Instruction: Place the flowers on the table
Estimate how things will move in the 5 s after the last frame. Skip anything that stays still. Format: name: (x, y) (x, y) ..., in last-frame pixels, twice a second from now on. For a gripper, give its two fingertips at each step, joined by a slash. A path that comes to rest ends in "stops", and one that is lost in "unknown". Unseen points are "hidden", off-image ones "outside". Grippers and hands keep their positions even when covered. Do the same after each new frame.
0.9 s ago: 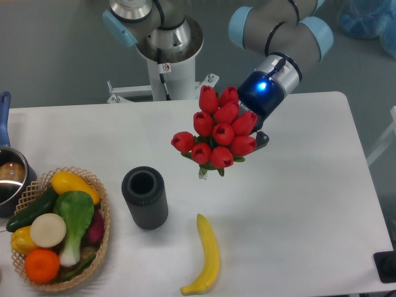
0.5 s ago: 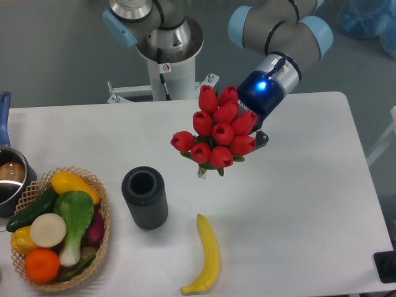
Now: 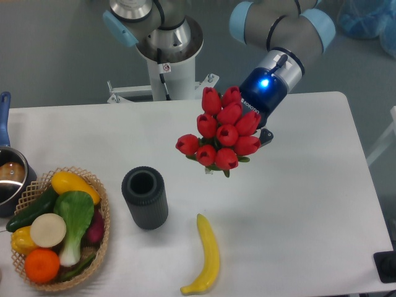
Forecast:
red tulip bouquet: (222, 133) (227, 139) (252, 142) (276, 152) (285, 170) (287, 187) (288, 193) (289, 198) (288, 203) (287, 206) (286, 209)
gripper: (217, 162)/(201, 149) (225, 165)/(209, 154) (261, 153)/(243, 147) (299, 144)/(283, 141) (293, 164)/(278, 160) (294, 179)/(280, 175) (296, 186)/(281, 182) (298, 187)/(282, 183) (306, 188)/(275, 182) (309, 188)/(275, 180) (325, 189)/(287, 179)

